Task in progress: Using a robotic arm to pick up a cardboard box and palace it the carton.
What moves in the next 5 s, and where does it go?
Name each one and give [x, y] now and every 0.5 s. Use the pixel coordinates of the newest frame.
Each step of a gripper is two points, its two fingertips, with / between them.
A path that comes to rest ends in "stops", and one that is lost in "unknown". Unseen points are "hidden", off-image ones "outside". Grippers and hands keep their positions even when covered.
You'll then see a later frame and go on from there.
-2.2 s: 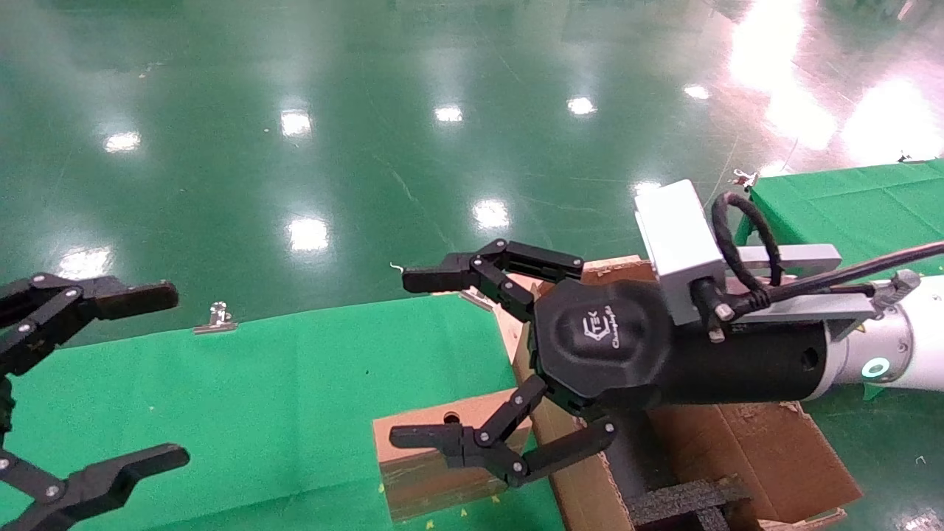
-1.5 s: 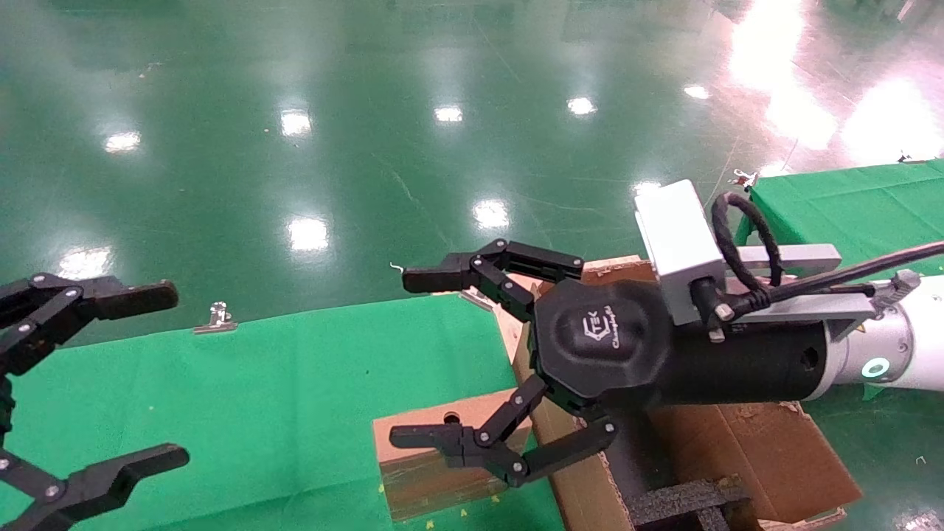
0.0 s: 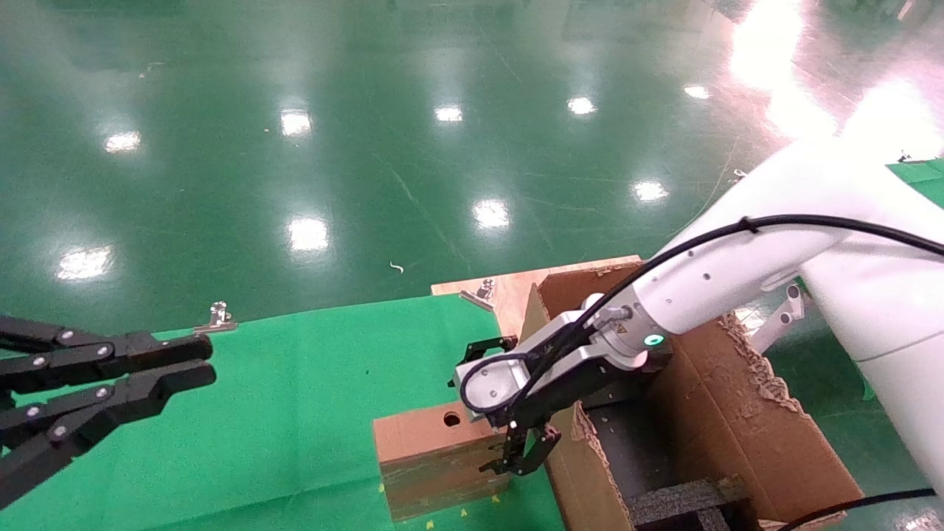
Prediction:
small brown cardboard box: [448, 456] [448, 456] [448, 456] [447, 436] [450, 362] [512, 219] [651, 250] [746, 310] [744, 322] [755, 347] [764, 358]
robot's left gripper: [95, 407]/[94, 377] [95, 406]/[94, 377] [87, 434]/[83, 356] [65, 471]/[61, 335] [54, 485]/[51, 329] stops
robot's right gripper: [485, 460]/[460, 395] [490, 460]/[463, 396] [483, 456]/[462, 402] [474, 444]/[462, 414] [473, 325]/[467, 304] [541, 209]/[538, 186] [701, 244]/[702, 222] [767, 308]/[769, 287] [765, 311]/[772, 294] [776, 332]/[790, 325] [780, 342]/[794, 337]

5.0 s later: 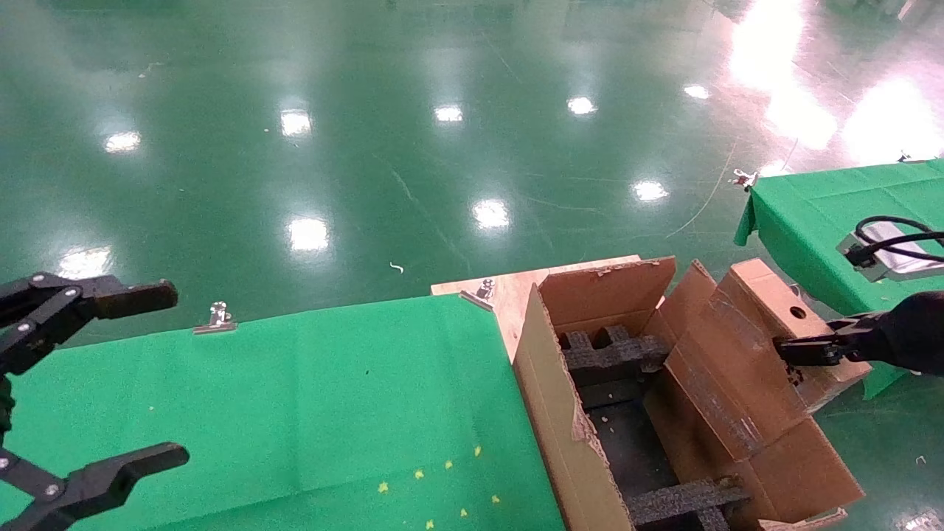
small brown cardboard box: [764, 358] [746, 367] [728, 376] [712, 391] [702, 408] [698, 420] [697, 425] [689, 420] [683, 421] [678, 424] [674, 427]
robot's right gripper: [780, 342]/[794, 337] [761, 346]/[776, 342] [736, 354]/[750, 351] [716, 371]/[728, 368] [700, 394]/[711, 392] [695, 415]/[706, 413] [695, 422]/[706, 420] [695, 414]/[715, 410] [672, 346]/[709, 337] [590, 253]/[636, 239] [552, 245]/[595, 228]

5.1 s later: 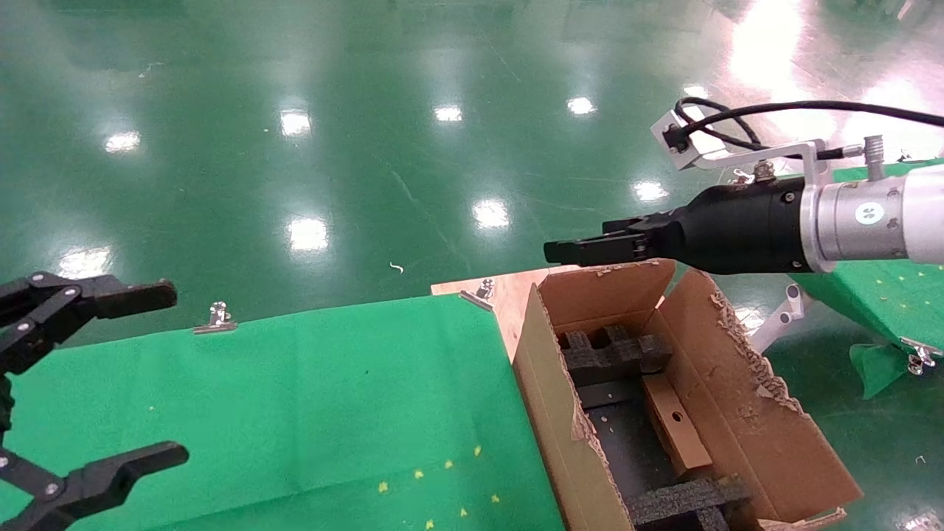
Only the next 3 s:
robot's right gripper: [548, 249]/[591, 231] [500, 285]/[537, 252] [451, 328]/[480, 274] [415, 373]/[434, 288] [405, 415]/[413, 293] stops

